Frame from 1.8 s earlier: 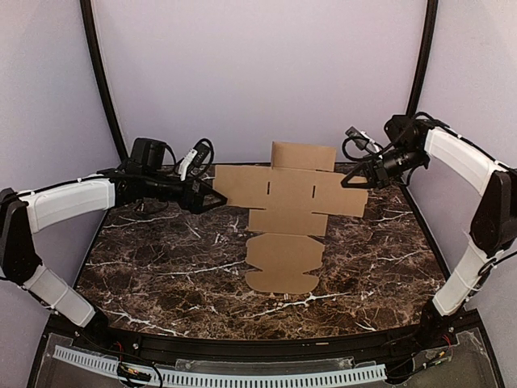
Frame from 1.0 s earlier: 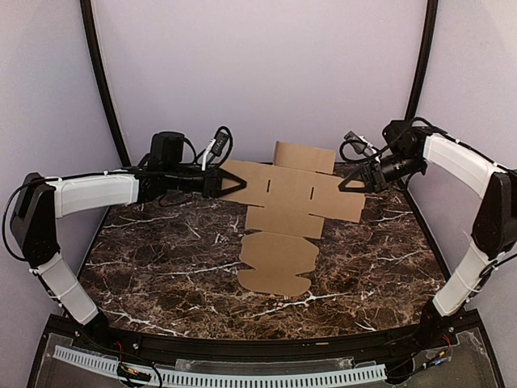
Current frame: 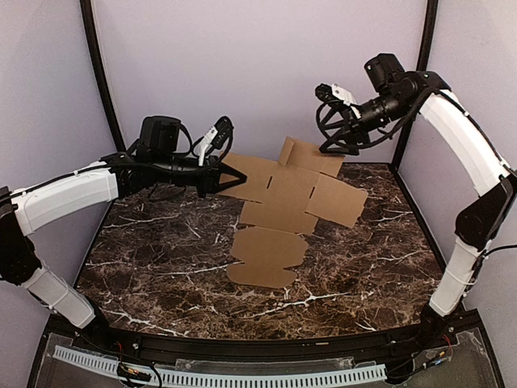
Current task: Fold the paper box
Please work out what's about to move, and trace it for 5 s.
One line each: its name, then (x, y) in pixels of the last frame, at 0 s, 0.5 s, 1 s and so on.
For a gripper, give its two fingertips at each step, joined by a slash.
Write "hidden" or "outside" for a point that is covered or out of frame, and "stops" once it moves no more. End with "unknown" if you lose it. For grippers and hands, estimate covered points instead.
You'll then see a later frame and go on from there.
brown cardboard box blank: (284, 210) (284, 196) (284, 205) (280, 194) (276, 208) (279, 216) (279, 212) (283, 218) (283, 256) (283, 271) (283, 276)
robot's left gripper: (245, 178)/(245, 179) (247, 168)/(248, 168) (213, 148)/(224, 168) (210, 136)/(219, 144) (249, 156)/(251, 169) (253, 166)/(258, 180) (231, 158)/(237, 168) (248, 170)/(255, 176) (187, 198)/(206, 197) (217, 223)/(233, 216) (239, 236)/(242, 234)
robot's right gripper: (322, 150)/(321, 128) (314, 158)/(313, 153) (316, 169)/(316, 169) (316, 165)/(316, 165) (310, 162)/(310, 162) (309, 163)/(309, 163) (313, 166)/(313, 166) (312, 166)/(312, 166) (308, 208)/(308, 208) (303, 228)/(303, 228) (302, 226)/(303, 224)

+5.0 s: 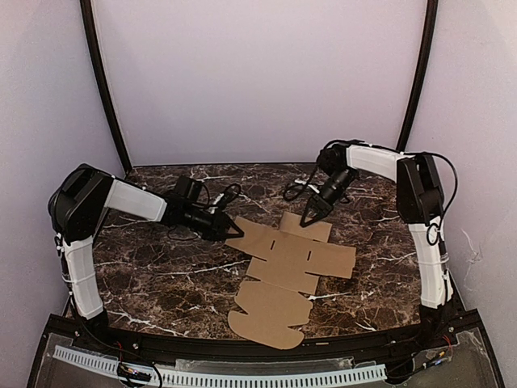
brown cardboard box blank: (284, 276) (281, 278) (280, 278) (279, 280) (284, 285) (307, 285) (335, 268) (336, 264) (338, 259) (340, 255) (341, 249)
robot's left gripper: (240, 236)/(242, 234) (241, 235)/(242, 235) (241, 234)/(242, 233) (252, 235)/(258, 230) (263, 240)/(274, 237) (278, 246)/(294, 249) (288, 252)/(303, 263) (289, 247)/(303, 260) (297, 236)/(311, 250) stops
robot's right gripper: (303, 225)/(304, 223) (290, 229)/(290, 227) (288, 254)/(288, 252) (287, 257)/(287, 256) (286, 256)/(287, 256) (291, 253)/(291, 253) (301, 240)/(303, 240) (309, 215)/(312, 212) (292, 227)/(296, 225) (298, 231)/(298, 231) (307, 220)/(307, 220)

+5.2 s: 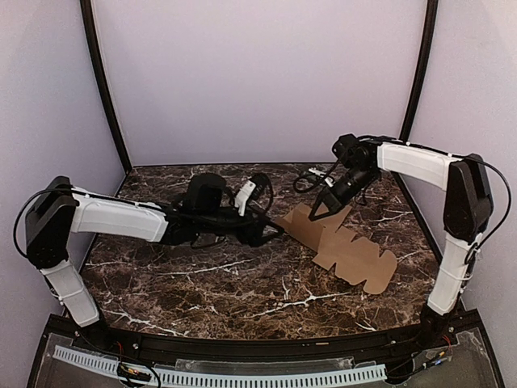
brown cardboard box blank: (341, 247) (337, 254) (332, 262) (334, 252) (333, 247) (335, 252) (337, 264) stops
robot's left gripper: (268, 220)/(282, 230) (281, 207)/(285, 208) (292, 239)/(294, 239) (284, 255)/(285, 255) (283, 256)/(285, 256) (283, 255)/(284, 255) (280, 236)/(281, 236) (270, 215)/(273, 214) (282, 235)/(287, 236) (282, 247)/(286, 247) (283, 246)/(287, 246)
robot's right gripper: (311, 219)/(311, 219) (313, 233)/(313, 232) (309, 240)/(309, 240) (314, 232)/(315, 230) (313, 233)/(320, 222) (314, 247)/(326, 226) (314, 239)/(326, 217) (309, 222)/(317, 213) (309, 233)/(314, 229) (308, 242)/(310, 240) (305, 242)/(308, 241)

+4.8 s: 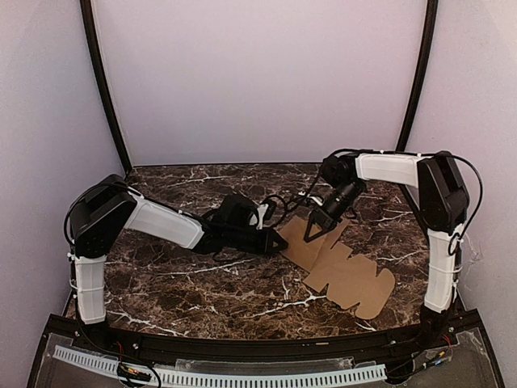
brown cardboard box blank: (337, 264) (336, 265) (333, 264) (329, 268) (326, 271) (326, 271) (326, 270) stops
robot's left gripper: (283, 246)/(287, 246) (284, 245)/(288, 245) (269, 232)/(283, 234) (257, 228)/(273, 227) (243, 249)/(257, 246) (236, 243)/(250, 239) stops
robot's right gripper: (306, 241)/(307, 240) (306, 240)/(306, 240) (315, 230)/(315, 230) (305, 226)/(309, 227) (287, 226)/(302, 223) (289, 239)/(298, 234) (291, 245)/(296, 242) (292, 246)/(298, 243) (297, 247)/(297, 247) stops

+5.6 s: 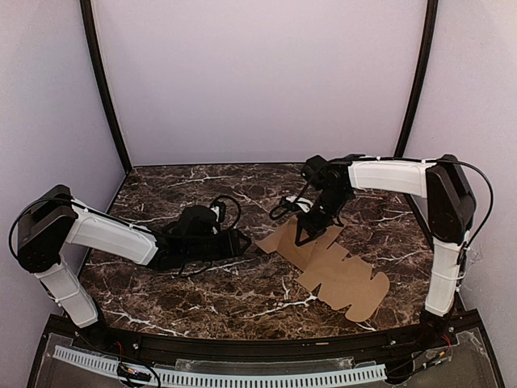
brown cardboard box blank: (326, 266) (326, 266) (326, 266) (326, 266) (319, 248) (306, 226) (297, 217) (296, 220) (296, 222) (295, 227) (291, 237)
robot's left gripper: (236, 245)/(250, 241) (236, 245)/(250, 241) (236, 245)/(250, 241) (237, 245)/(251, 241) (239, 245)/(253, 242) (261, 207)/(276, 204) (259, 200)/(273, 197) (259, 201)/(272, 198) (260, 200)/(272, 197) (257, 205)/(270, 202) (245, 213)/(260, 208)
robot's right gripper: (298, 244)/(299, 243) (297, 243)/(298, 243) (296, 245)/(299, 243) (296, 245)/(298, 245) (294, 236)/(294, 236) (294, 182)/(294, 182) (292, 188)/(292, 188) (292, 191)/(292, 191) (283, 196)/(283, 196) (277, 200)/(277, 200) (271, 205)/(271, 205)

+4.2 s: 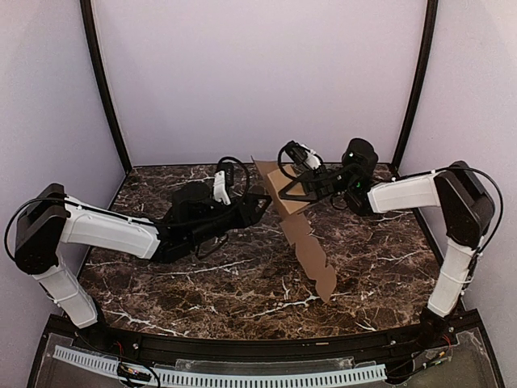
brown cardboard box blank: (296, 222) (293, 232) (287, 251) (287, 264) (289, 266) (293, 264) (293, 256) stops
robot's left gripper: (258, 202)/(271, 199) (256, 205)/(269, 202) (225, 227)/(241, 219) (207, 250)/(224, 238) (212, 260)/(225, 249) (229, 258)/(233, 253) (234, 253)/(234, 252) (235, 253)/(236, 253) (239, 253)/(239, 253) stops
robot's right gripper: (280, 197)/(279, 197) (275, 200)/(275, 200) (261, 219)/(261, 219) (236, 255)/(237, 255) (234, 268)/(235, 269) (235, 268)/(238, 270) (247, 252)/(258, 252) (302, 201)/(313, 200) (301, 210)/(311, 208) (299, 212)/(303, 212) (303, 216)/(304, 216)

